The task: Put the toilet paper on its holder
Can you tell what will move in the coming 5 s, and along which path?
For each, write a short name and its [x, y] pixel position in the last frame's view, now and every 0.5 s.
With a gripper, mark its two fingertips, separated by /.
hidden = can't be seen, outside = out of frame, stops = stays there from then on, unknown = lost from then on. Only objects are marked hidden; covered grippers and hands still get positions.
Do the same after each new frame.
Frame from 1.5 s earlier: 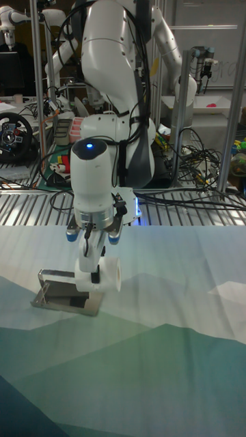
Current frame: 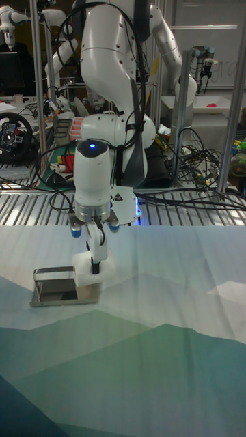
robot gripper: [96, 273]/[91, 260] [95, 272]/[92, 259] [93, 270]/[91, 257] [92, 269]/[91, 256] [93, 269]/[91, 256] [93, 268]/[92, 256] [94, 270]/[93, 257] [96, 272]/[94, 259] [97, 273]/[95, 260] [97, 273]/[95, 260] [99, 272]/[96, 259]

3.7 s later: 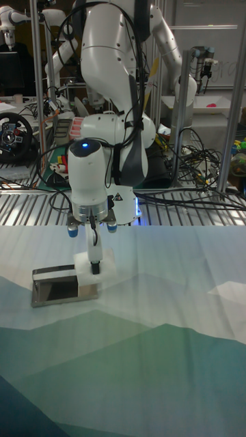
white toilet paper roll: [95, 267] [95, 267] [96, 267] [99, 266] [103, 264] [106, 263] [104, 265] [105, 267] [102, 269] [100, 269] [98, 270]
robot gripper: [96, 273]/[95, 260] [97, 273]/[95, 260] [98, 273]/[95, 260] [100, 272]/[98, 259] [104, 270]/[103, 258] [107, 269]/[106, 257] [105, 271]/[104, 258] [105, 274]/[105, 260] [103, 275]/[103, 262] [100, 276]/[100, 262] [98, 276]/[98, 263]

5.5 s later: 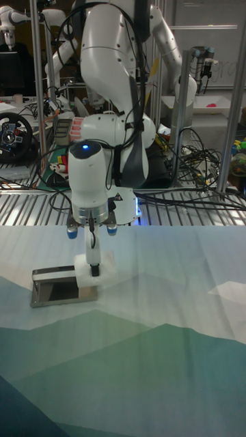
white toilet paper roll: [96, 269] [90, 270] [87, 271] [85, 272] [84, 272] [84, 273] [84, 272] [83, 272] [82, 272] [81, 271] [80, 270]
robot gripper: [95, 275]/[96, 262] [90, 276]/[91, 263] [87, 277]/[88, 264] [85, 278]/[86, 264] [84, 279]/[85, 265] [84, 279]/[85, 265] [83, 279]/[85, 265] [82, 278]/[85, 265] [81, 278]/[85, 264] [80, 277]/[84, 264] [80, 276]/[83, 263]

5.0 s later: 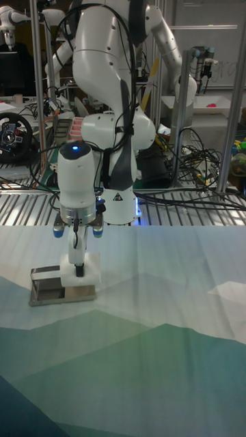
white toilet paper roll: [80, 270] [75, 269] [70, 269] [65, 268] [62, 269] [60, 270] [57, 270] [58, 271] stops
robot gripper: [80, 276]/[83, 263] [75, 275]/[77, 262] [70, 275]/[72, 261] [65, 274]/[66, 261] [62, 275]/[64, 261] [60, 275]/[62, 262] [57, 276]/[60, 263] [58, 275]/[61, 259] [59, 273]/[62, 255] [60, 271]/[63, 252] [64, 267]/[66, 251]

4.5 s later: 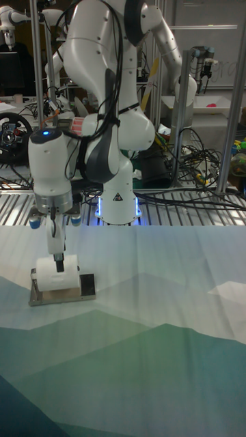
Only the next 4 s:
robot gripper: [60, 271]/[63, 252] [64, 267]/[66, 251] [68, 262]/[69, 250] [72, 258]/[71, 249] [76, 254]/[74, 248] [80, 249]/[77, 247] [84, 248]/[81, 247] [89, 248]/[86, 247] [97, 248]/[93, 247]

